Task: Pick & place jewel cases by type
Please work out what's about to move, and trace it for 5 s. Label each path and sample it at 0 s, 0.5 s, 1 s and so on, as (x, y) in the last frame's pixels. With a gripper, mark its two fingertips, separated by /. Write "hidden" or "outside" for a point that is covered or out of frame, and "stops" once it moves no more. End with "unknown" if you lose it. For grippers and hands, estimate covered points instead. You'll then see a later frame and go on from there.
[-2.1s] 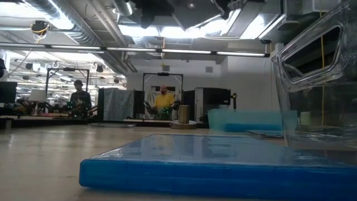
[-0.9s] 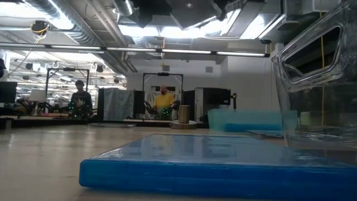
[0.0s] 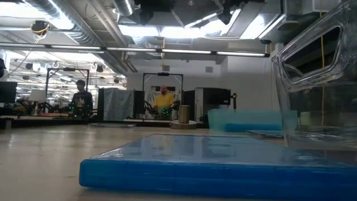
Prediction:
clear jewel case with dark tray: (191, 2) (194, 1) (195, 0) (199, 1) hidden hidden hidden hidden (348, 138) (349, 150) (349, 150)
robot's left gripper: (171, 9)/(171, 7) (174, 6)/(174, 5) (176, 5)/(176, 2) outside outside outside (140, 1)/outside (140, 1)/outside (140, 1)/outside (127, 15)/(124, 9) (130, 38)/(130, 38)
robot's right gripper: outside/(208, 7) outside/(199, 1) outside outside outside outside outside outside outside (237, 16)/(237, 24) (220, 51)/(220, 52)

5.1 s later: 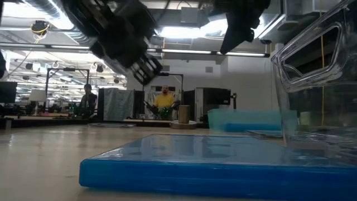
blue disc case: (222, 162) (222, 162) (210, 146) (197, 135) (191, 135) (191, 135) (191, 127) (186, 104) (180, 79) (172, 52) (165, 24)
robot's left gripper: (136, 46)/(136, 46) (171, 118)/(171, 118) (173, 140)/(173, 140) (171, 107)/(171, 107) (146, 93)/(146, 93) (131, 124)/(143, 113) (159, 138)/(172, 122) (179, 116)/(188, 104) (169, 70)/(170, 70) (154, 24)/(155, 23) (154, 5)/(154, 4)
robot's right gripper: (219, 52)/(220, 52) (218, 44)/(218, 45) (221, 42)/(221, 42) (240, 77)/(240, 77) (229, 122)/(228, 122) (222, 136)/(222, 136) (217, 134)/(217, 134) (217, 134)/(217, 134) (223, 74)/(223, 74) outside/(207, 1) outside/(175, 8)

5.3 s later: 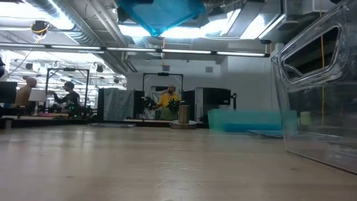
blue disc case: (161, 8) (181, 3) (203, 8) (189, 1) (180, 2) (170, 2) hidden hidden hidden hidden hidden
robot's left gripper: (152, 5)/(152, 3) outside (135, 3)/outside (133, 17)/(134, 4) (126, 3)/outside (115, 0)/outside stops

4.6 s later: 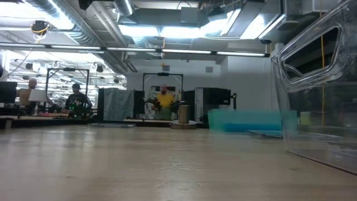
blue disc case: hidden hidden (211, 9) (251, 32) (248, 68) (244, 103) (247, 111) (250, 119) stops
robot's left gripper: (115, 0)/outside (114, 0)/outside (113, 2)/outside (112, 5)/outside (111, 12)/(114, 3) (110, 13)/(114, 5) (111, 12)/(115, 4) (104, 21)/(107, 14) (110, 33)/(114, 27) (128, 86)/(135, 80) (152, 117)/(160, 108)
robot's right gripper: outside outside outside (250, 17)/(252, 19) (245, 71)/(246, 73) (245, 86)/(248, 90) (255, 72)/(262, 77) (288, 76)/(291, 77) (333, 124)/(333, 124) (326, 142)/(326, 142) (325, 141)/(325, 141)

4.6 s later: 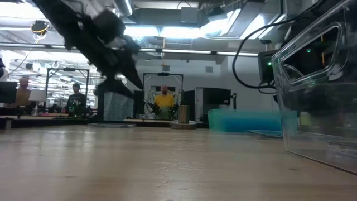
clear jewel case with dark tray: (274, 134) (267, 134) (230, 133) (82, 127) (78, 127) (78, 127) (78, 127) (85, 127) (118, 131) stops
robot's left gripper: (135, 95)/(142, 88) (154, 120)/(162, 111) (158, 119)/(166, 109) (148, 128)/(157, 119) (139, 98)/(145, 93) (84, 117)/(85, 117) (67, 122)/(67, 122) (70, 129)/(70, 129) (103, 121)/(103, 121) (101, 110)/(102, 109) (87, 123)/(94, 116)
robot's right gripper: (326, 142)/(326, 142) (325, 141)/(325, 141) (286, 137)/(286, 137) (198, 118)/(198, 118) (197, 118)/(197, 118) (189, 111)/(189, 111) (189, 111)/(189, 111) (190, 111)/(190, 111) (191, 112)/(191, 112) (189, 113)/(189, 113) (186, 135)/(187, 135)

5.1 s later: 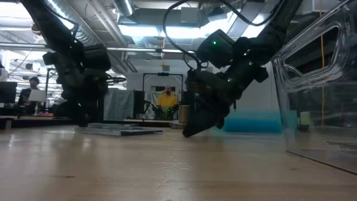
clear jewel case with dark tray: (118, 131) (123, 131) (136, 133) (141, 134) (144, 129) (150, 109) (146, 105) (160, 106) (162, 100) hidden hidden
robot's left gripper: (87, 127)/(95, 119) (97, 133)/(108, 122) (108, 133)/(120, 119) (106, 141)/(119, 128) (120, 127)/(130, 115) (133, 86)/(140, 72) (144, 93)/(151, 78) (139, 98)/(143, 92) (140, 97)/(142, 95) (142, 59)/(142, 57) (141, 11)/(141, 9)
robot's right gripper: (183, 135)/(183, 135) (183, 136)/(183, 136) (183, 136)/(183, 136) (186, 138)/(186, 138) (186, 138)/(186, 138) (186, 138)/(186, 138) (184, 136)/(184, 136) (185, 137)/(185, 137) (186, 137)/(186, 137) (198, 119)/(198, 119) (208, 31)/(208, 32)

